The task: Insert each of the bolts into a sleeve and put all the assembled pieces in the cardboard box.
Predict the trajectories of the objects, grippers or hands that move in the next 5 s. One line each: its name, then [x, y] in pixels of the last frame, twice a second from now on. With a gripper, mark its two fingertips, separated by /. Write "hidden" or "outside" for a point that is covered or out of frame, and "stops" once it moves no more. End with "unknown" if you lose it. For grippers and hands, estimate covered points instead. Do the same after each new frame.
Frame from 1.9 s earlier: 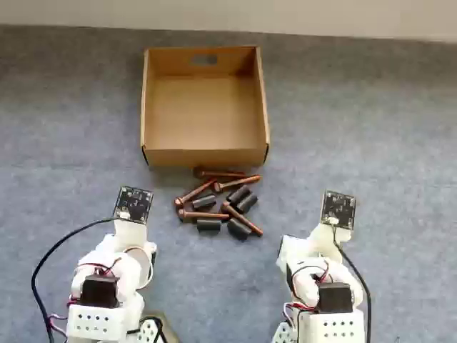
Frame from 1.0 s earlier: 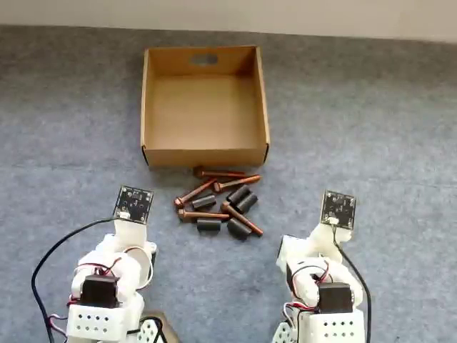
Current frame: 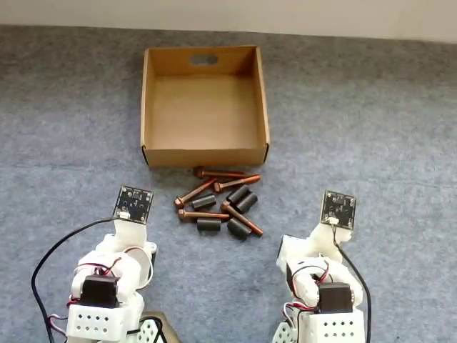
right gripper: [296, 247]/[303, 248] [296, 247]/[303, 248] [296, 247]/[303, 248] [296, 247]/[303, 248] [296, 247]/[303, 248] [296, 247]/[303, 248] [283, 227]/[293, 230] [275, 216]/[289, 215] [270, 210]/[289, 203] [263, 208]/[285, 196] [244, 224]/[266, 210]

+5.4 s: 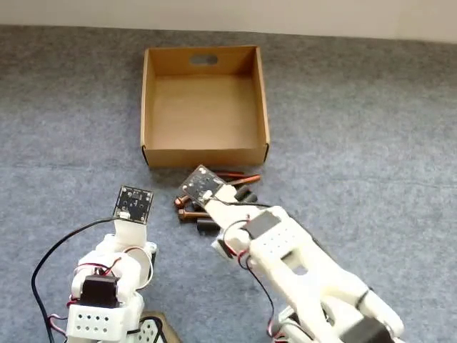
right gripper: [229, 236]/[251, 222] [230, 234]/[247, 222] [230, 233]/[244, 223] [285, 243]/[301, 236] [298, 243]/[314, 237] [293, 243]/[309, 236] [292, 241]/[308, 234] [293, 241]/[308, 234] [294, 242]/[309, 235] [295, 243]/[310, 235] [281, 232]/[297, 226]

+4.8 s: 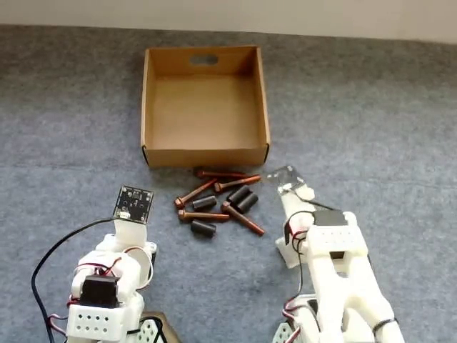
left gripper: [131, 244]/[139, 246] [131, 244]/[139, 246] [131, 243]/[139, 244] [126, 184]/[143, 187] [122, 183]/[160, 188] [125, 195]/[164, 198] [148, 208]/[183, 212] [161, 215]/[195, 219] stops
right gripper: [293, 241]/[308, 234] [264, 219]/[279, 214] [260, 219]/[276, 215] [259, 221]/[276, 217] [259, 222]/[276, 218] stops

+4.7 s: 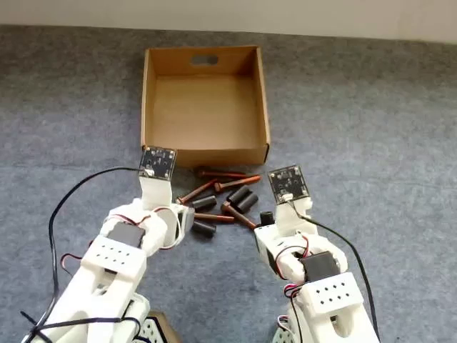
black sleeve: [204, 229] [204, 229] [204, 230] [200, 235] [191, 245] [185, 251] stops
copper-colored bolt: [208, 217] [208, 217] [208, 217] [206, 217] [202, 219] [199, 220] [199, 220] [199, 219] stops
left gripper: [162, 214]/[192, 219] [166, 215]/[195, 220] [170, 217]/[197, 221] [172, 218]/[196, 222] [173, 218]/[191, 221] [174, 218]/[190, 220] [174, 217]/[199, 217] [177, 216]/[202, 215] [181, 215]/[203, 214] [184, 214]/[204, 212] [185, 215]/[205, 211]

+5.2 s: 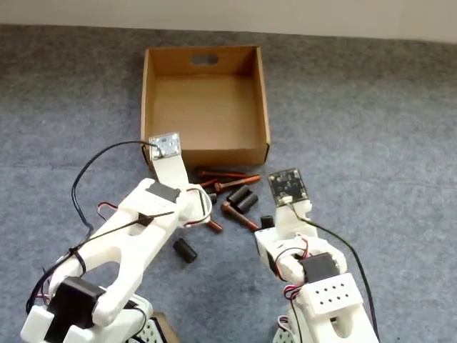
black sleeve: [268, 225] [268, 225] [268, 225] [268, 225] [268, 225] [267, 226] [267, 222] [266, 217] [267, 204] [268, 187] [268, 171]
black sleeve: [185, 251] [183, 252] [177, 256] [171, 261] stops
copper-colored bolt: [201, 217] [187, 225] [185, 225] [184, 224] [192, 236] [196, 242] [196, 240] [196, 238] [200, 215] [207, 179] [212, 148]
left gripper: [185, 216]/[206, 211] [181, 216]/[191, 214] [180, 215]/[190, 215] [179, 215]/[189, 215] [191, 224]/[201, 227] [196, 228]/[206, 231] [196, 225]/[206, 228] [196, 222]/[206, 225] [196, 199]/[208, 201] [196, 164]/[210, 164] [195, 134]/[211, 133]
right gripper: [260, 229]/[276, 224] [260, 229]/[276, 224] [260, 229]/[276, 224] [260, 229]/[276, 224] [260, 229]/[276, 224] [260, 230]/[276, 226] [259, 226]/[275, 221] [258, 220]/[275, 216] [258, 206]/[275, 202] [258, 186]/[276, 183] [258, 169]/[277, 167]

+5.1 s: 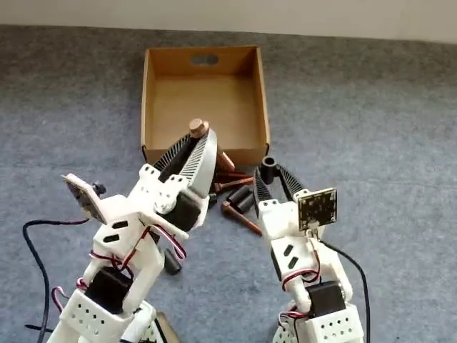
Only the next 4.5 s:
copper-colored bolt: [212, 146] [247, 159] [260, 147] [261, 143] [261, 143] [262, 145] [264, 144] [266, 139] stops
left gripper: [193, 131]/[210, 130] [247, 142]/[263, 149] [259, 128]/[275, 135] [258, 124]/[274, 131] [258, 124]/[273, 131] [258, 127]/[273, 133] [260, 126]/[275, 132] [261, 120]/[276, 126] stops

